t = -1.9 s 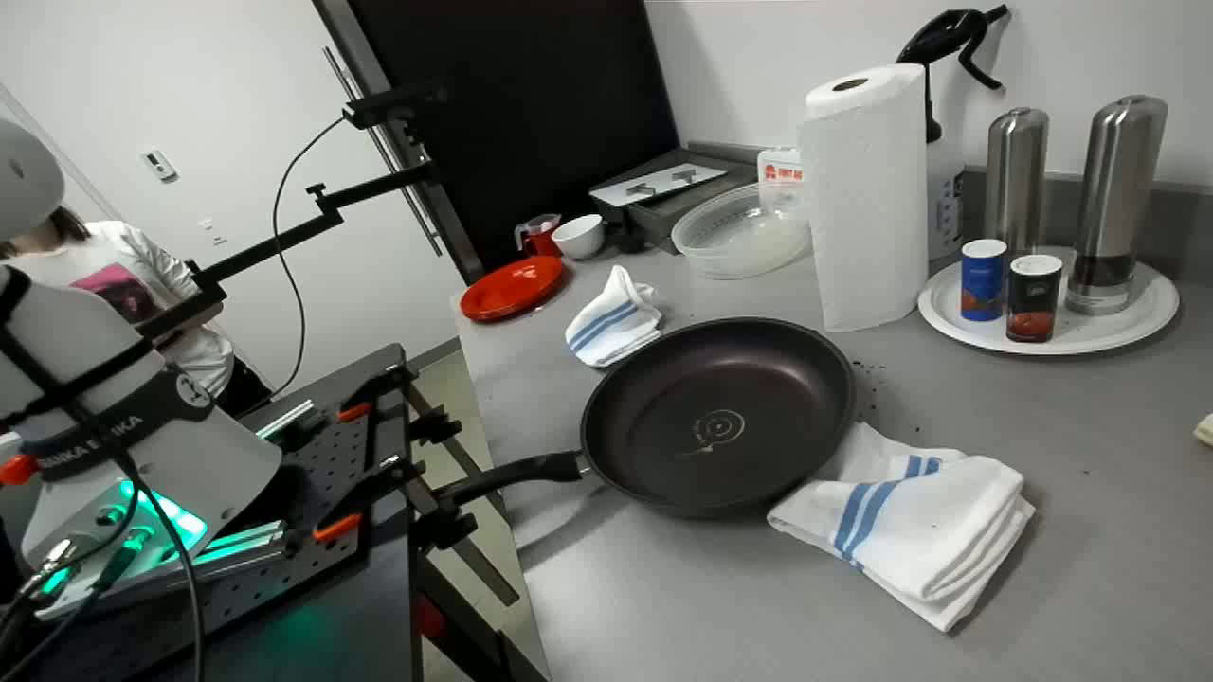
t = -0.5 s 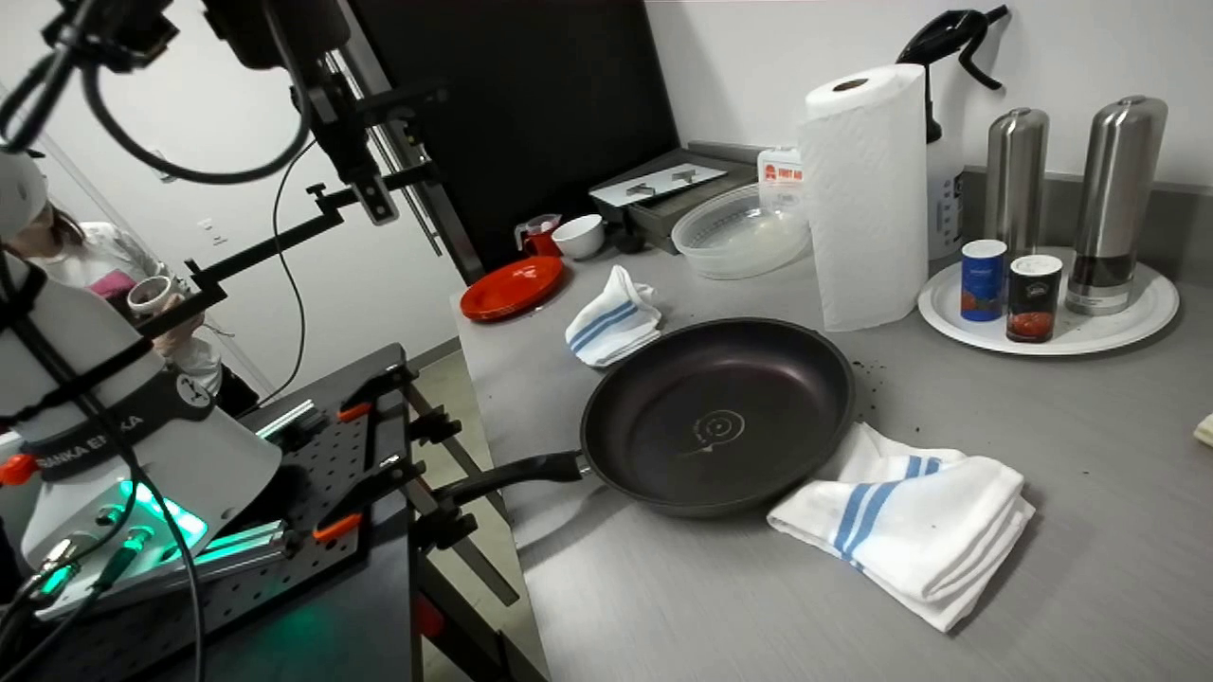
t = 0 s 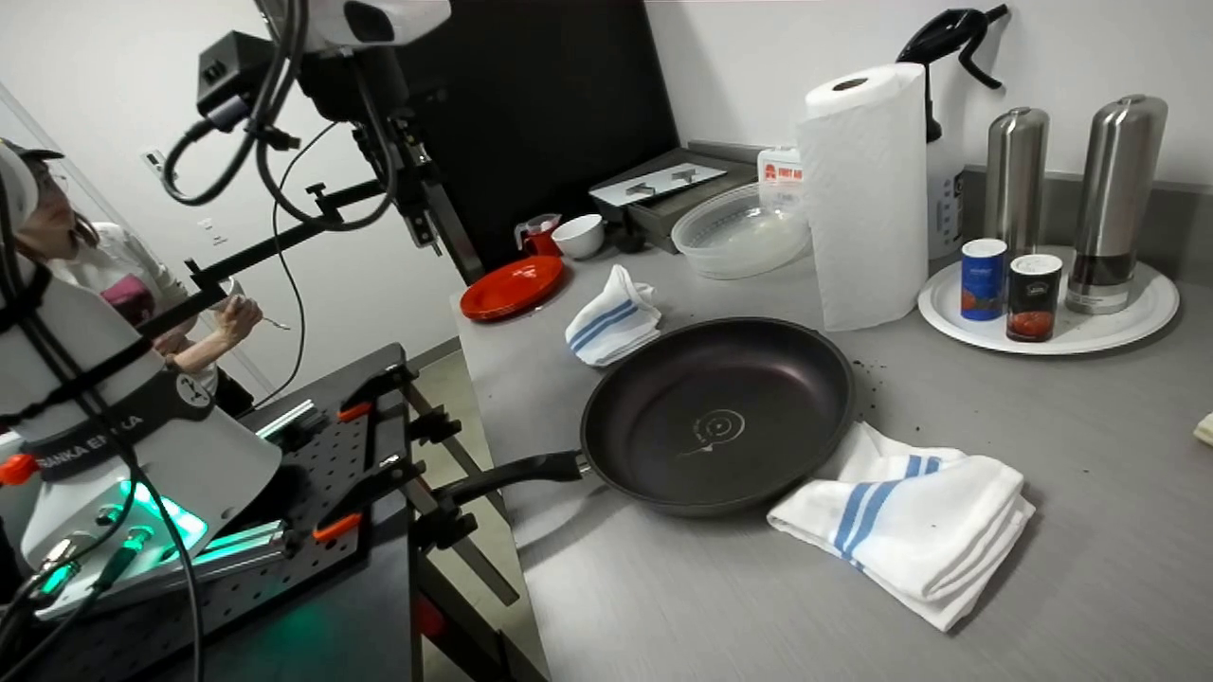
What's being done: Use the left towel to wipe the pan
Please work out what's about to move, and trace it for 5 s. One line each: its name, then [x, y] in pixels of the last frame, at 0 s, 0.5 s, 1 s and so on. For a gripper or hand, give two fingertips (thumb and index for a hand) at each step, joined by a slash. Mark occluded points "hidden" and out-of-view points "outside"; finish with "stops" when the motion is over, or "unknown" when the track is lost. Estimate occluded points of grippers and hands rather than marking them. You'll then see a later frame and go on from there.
human hand: [229, 301]/[243, 297] [277, 303]/[296, 296] [303, 301]/[321, 294] [327, 299]/[343, 293] [349, 296]/[364, 291] [353, 294]/[368, 288] [224, 334]/[242, 331] outside outside outside outside
gripper: [430, 244]/[409, 207] [469, 284]/[455, 249] [504, 309]/[497, 276] [538, 308]/[535, 277] [556, 309]/[550, 278] [567, 304]/[558, 274] stops

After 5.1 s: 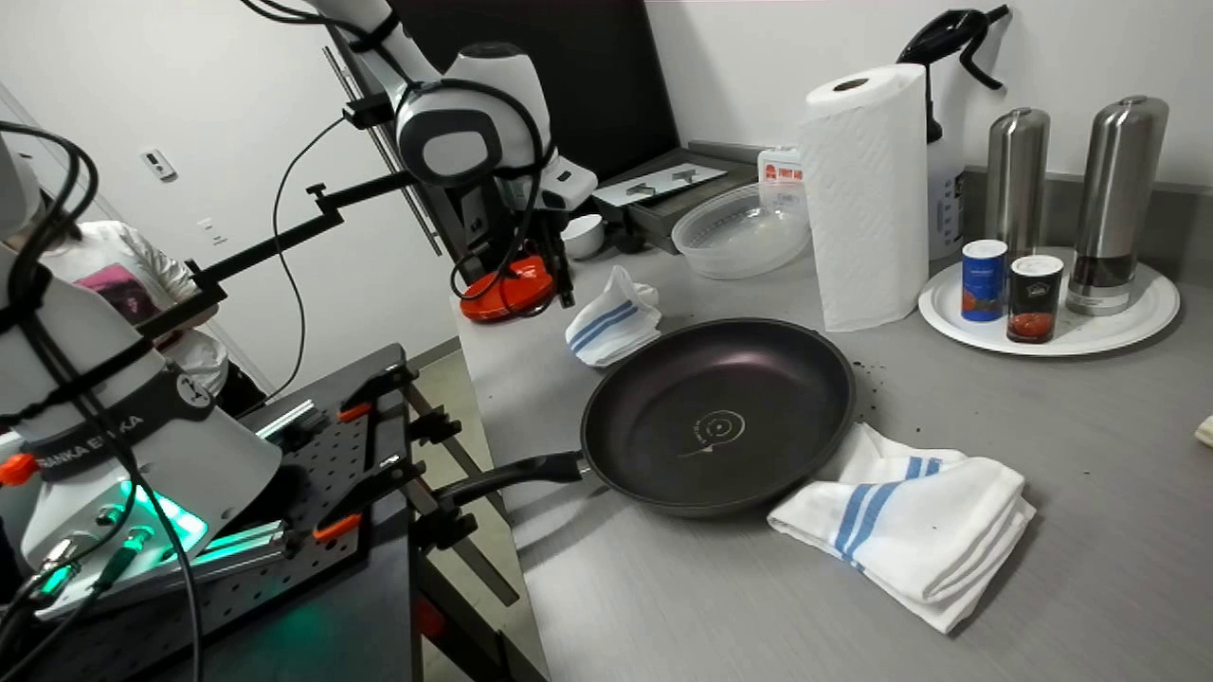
white towel with blue stripes: [614, 320] [614, 320] [614, 320] [614, 320] [614, 320] [617, 314] [620, 311] [622, 293] [620, 252] [621, 242] [652, 236]
gripper: [570, 304]/[559, 273] [574, 304]/[562, 274] [603, 311]/[589, 281] [607, 320]/[591, 291] [611, 334]/[593, 310] [617, 332]/[608, 322] [618, 326]/[614, 321] [619, 304]/[615, 299] [621, 263]/[616, 258] [622, 259]/[618, 253] [657, 247]/[650, 241]

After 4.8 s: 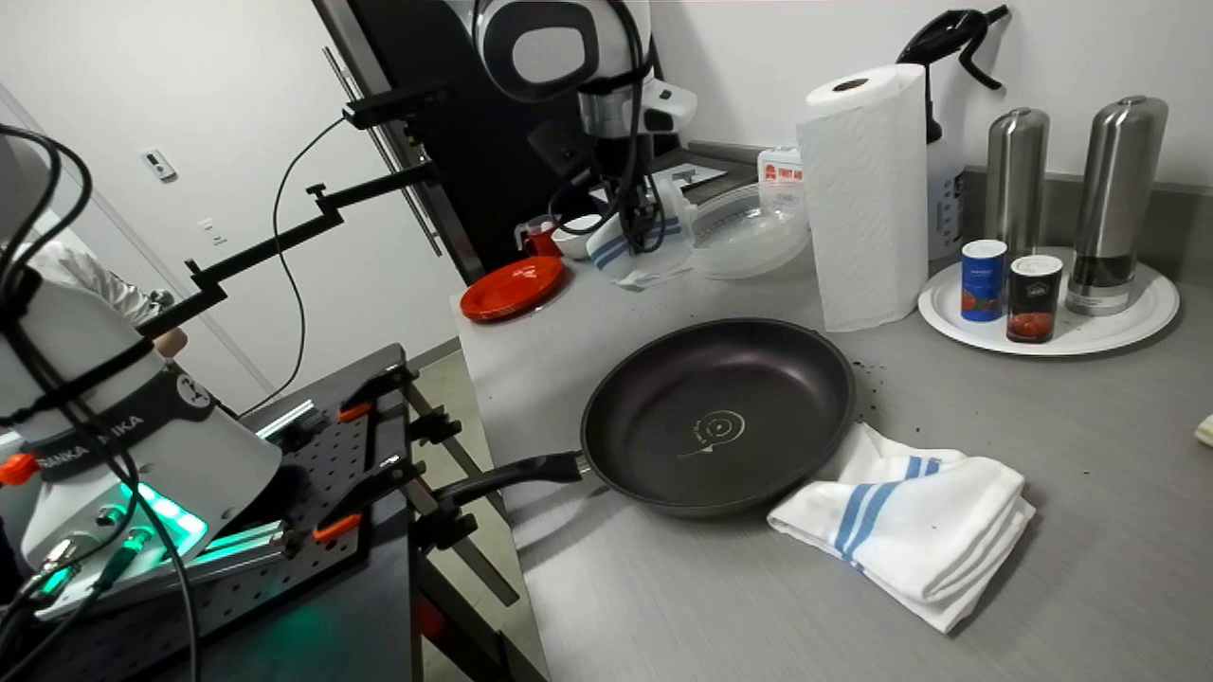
white towel with blue stripes: [637, 233] [674, 240] [686, 263] [682, 287] [679, 305] [678, 322] [677, 339] [679, 349] [682, 359] [689, 379] [727, 400]
gripper: [639, 254]/[633, 248] [680, 250]/[673, 243] [685, 281]/[679, 272] [676, 297]/[671, 287] [659, 322]/[656, 311] [646, 332]/[644, 321] [666, 346]/[663, 335] [668, 351]/[665, 339] [672, 362]/[669, 351] [683, 389]/[679, 378] [719, 418]/[712, 408]

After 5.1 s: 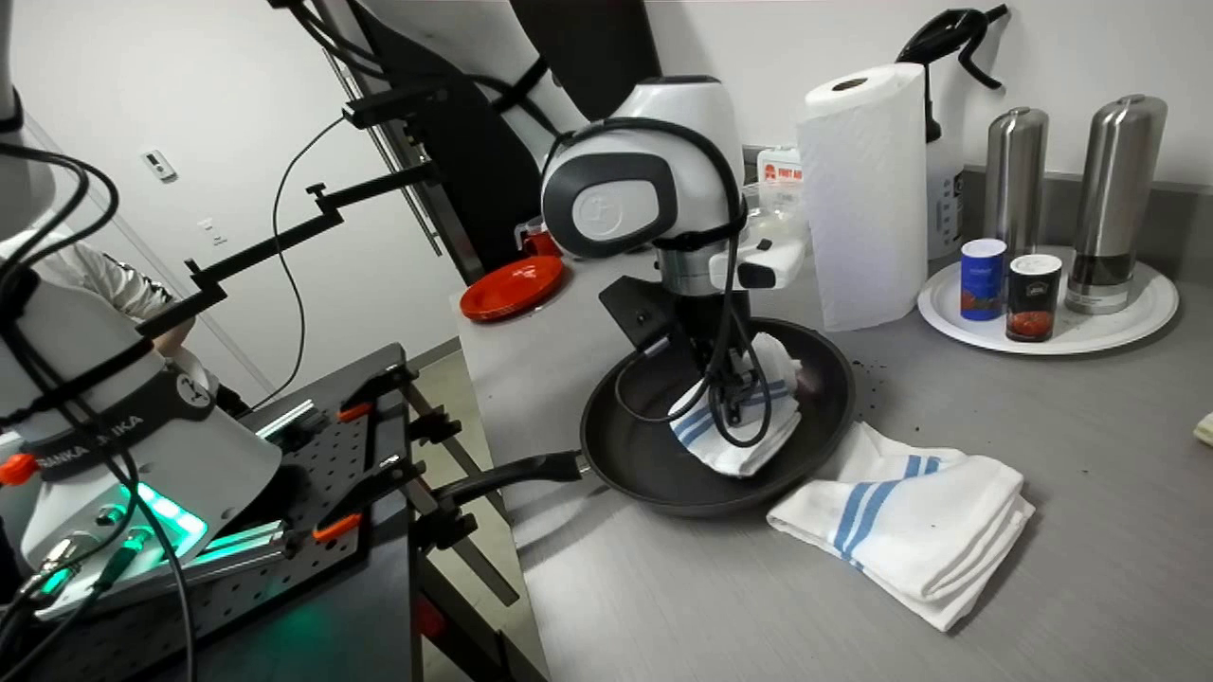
white towel with blue stripes: [737, 405] [771, 399] [770, 356] [706, 284] [649, 226] [642, 255] [637, 280] [636, 292] [633, 311] stops
gripper: [733, 424]/[725, 415] [774, 417]/[764, 413] [771, 368]/[761, 365] [707, 241]/[698, 238] [647, 239]/[639, 234] [639, 277]/[632, 273] [637, 289]/[629, 285] [634, 300]/[626, 296] [638, 309]/[613, 293] [642, 311]/[606, 288] [651, 297]/[615, 274]

